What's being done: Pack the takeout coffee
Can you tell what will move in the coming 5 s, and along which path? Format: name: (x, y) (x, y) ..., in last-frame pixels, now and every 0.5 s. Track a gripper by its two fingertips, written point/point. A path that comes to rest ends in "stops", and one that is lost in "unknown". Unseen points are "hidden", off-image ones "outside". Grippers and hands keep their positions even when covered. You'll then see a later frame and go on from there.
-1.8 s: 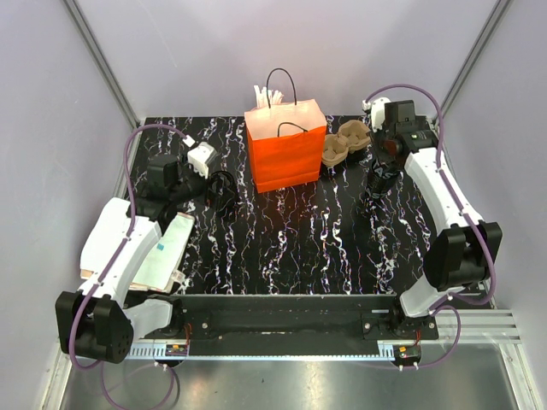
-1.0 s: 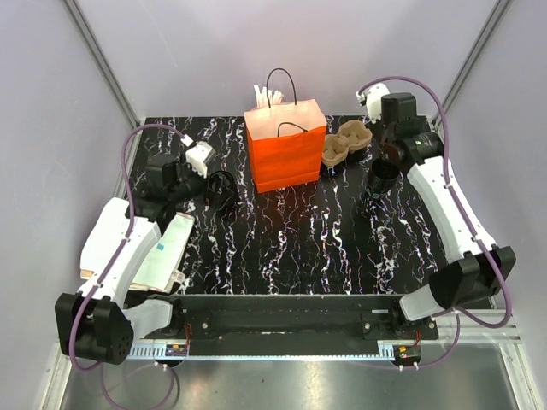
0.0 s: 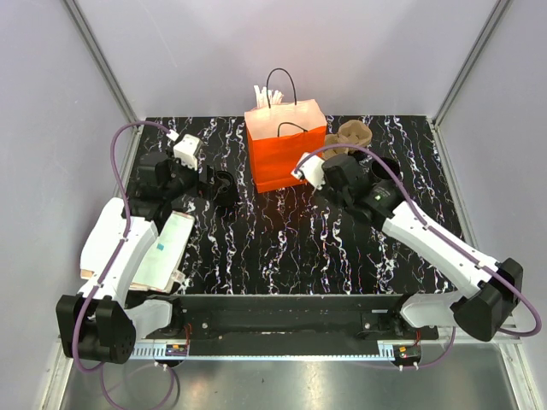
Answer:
black coffee cup: (332, 194) (302, 214) hidden hidden hidden hidden hidden (298, 223) stops
robot's left gripper: (196, 170)/(221, 180) (195, 171)/(220, 181) (194, 171)/(220, 181) (194, 171)/(219, 180) (194, 170)/(219, 180) (194, 170)/(219, 180) (196, 173)/(220, 186) (208, 175)/(226, 193) (215, 176)/(229, 192) (227, 187)/(233, 194) (230, 189)/(232, 192)
robot's right gripper: (338, 187)/(338, 187) (304, 208)/(304, 208) (295, 219)/(295, 219) (291, 225)/(291, 225) (290, 227)/(291, 225) (290, 235)/(295, 218) (297, 217)/(308, 191) (328, 211)/(345, 185) (329, 217)/(346, 193) stops

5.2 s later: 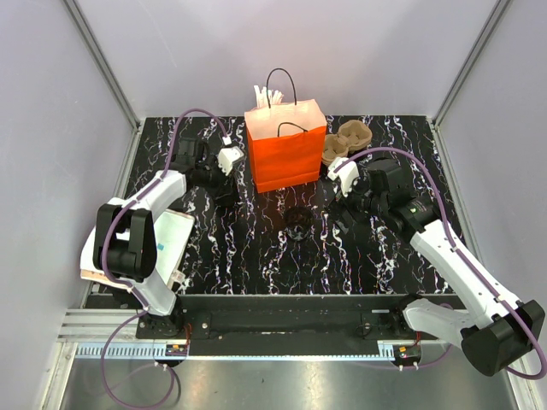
black cup lid: (222, 182) (222, 182) (221, 179) (224, 172) (232, 177) (247, 203) hidden hidden hidden hidden (272, 208)
robot's left gripper: (230, 189)/(232, 191) (230, 189)/(230, 189) (229, 186)/(229, 186) (228, 185)/(228, 186) (241, 189)/(241, 189) (255, 218)/(255, 219) (258, 223)/(258, 224) (259, 222)/(259, 223) (260, 219)/(259, 221) (246, 179)/(243, 205) (249, 180)/(244, 208)
robot's right gripper: (329, 217)/(347, 194) (329, 217)/(347, 194) (329, 217)/(347, 194) (328, 218)/(345, 194) (315, 215)/(326, 184) (284, 229)/(283, 195) (271, 239)/(266, 206) (265, 235)/(261, 211) (263, 222)/(263, 216) (264, 223)/(264, 217) (267, 213)/(267, 207)

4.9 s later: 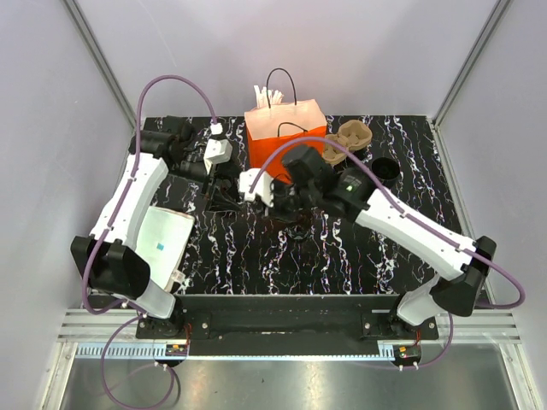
black cup lid: (273, 210) (268, 202) (271, 193) (271, 192) (269, 192) (269, 193) (268, 193) (268, 193) (268, 193) hidden hidden
robot's left gripper: (248, 180)/(243, 208) (259, 183)/(251, 210) (267, 189)/(258, 213) (274, 194)/(264, 217) (273, 198)/(267, 211) (272, 202)/(270, 206) (266, 198)/(265, 202) (268, 199)/(266, 202) (267, 197)/(265, 200) stops
robot's right gripper: (263, 216)/(263, 210) (269, 213)/(269, 208) (274, 202)/(274, 198) (272, 199)/(272, 195) (271, 199)/(271, 196) (271, 202)/(271, 196) (296, 181)/(309, 155) (272, 190)/(280, 163) (268, 187)/(270, 175) (266, 184)/(267, 175) (267, 180)/(267, 179)

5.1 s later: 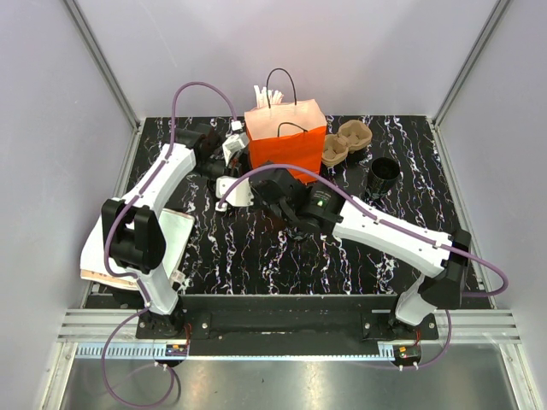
robot's left gripper: (266, 194)/(263, 203) (263, 190)/(259, 200) (249, 192)/(253, 217) (243, 184)/(257, 207) (246, 198)/(261, 217) (212, 179)/(233, 194) (175, 176)/(200, 183) (167, 175)/(193, 181) stops
robot's right gripper: (267, 180)/(267, 180) (275, 179)/(275, 179) (292, 195)/(300, 168) (284, 204)/(291, 180) (295, 196)/(305, 171) (275, 212)/(283, 195) (258, 240)/(265, 228) (262, 241)/(267, 236) (268, 238)/(272, 235) (269, 240)/(272, 237) (267, 242)/(267, 242)

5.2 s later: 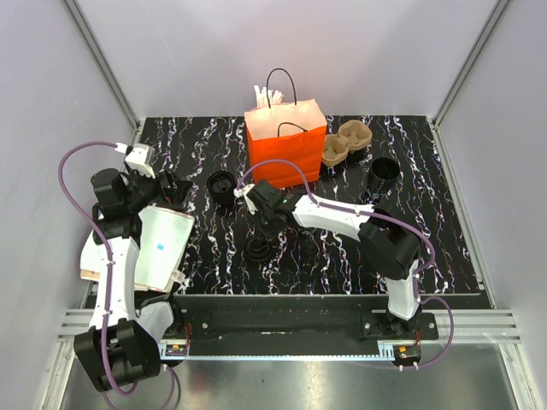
black cup lid: (258, 249) (261, 247) (261, 247) (259, 242) (261, 232) (285, 190) (310, 195) (310, 207) stops
robot's right gripper: (265, 237)/(265, 237) (265, 236)/(266, 235) (266, 237)/(269, 233) (269, 238)/(270, 237) (260, 224)/(260, 224) (291, 180)/(291, 180) (318, 189)/(318, 189) (317, 197)/(317, 197) stops

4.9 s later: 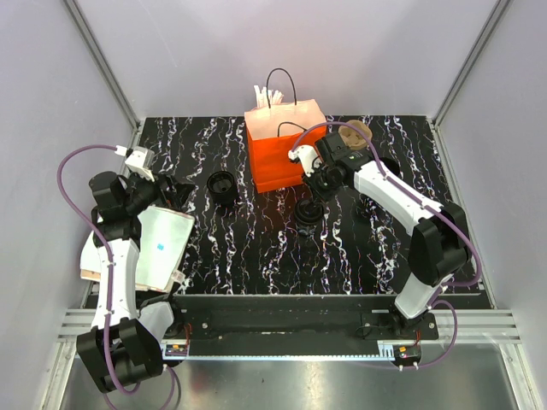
robot's left gripper: (170, 176)/(193, 184) (170, 176)/(194, 184) (170, 176)/(194, 184) (171, 177)/(194, 185) (174, 178)/(196, 186) (221, 182)/(237, 200) (260, 183)/(272, 198) (273, 190)/(285, 202) (277, 190)/(290, 203) (279, 193)/(292, 205) (280, 196)/(294, 207)
robot's right gripper: (316, 201)/(316, 201) (315, 201)/(315, 201) (315, 201)/(315, 201) (311, 205)/(316, 200) (310, 201)/(319, 191) (312, 211)/(328, 195) (308, 213)/(323, 209) (308, 207)/(321, 207) (307, 205)/(318, 206) (308, 210)/(318, 212) (308, 210)/(315, 210)

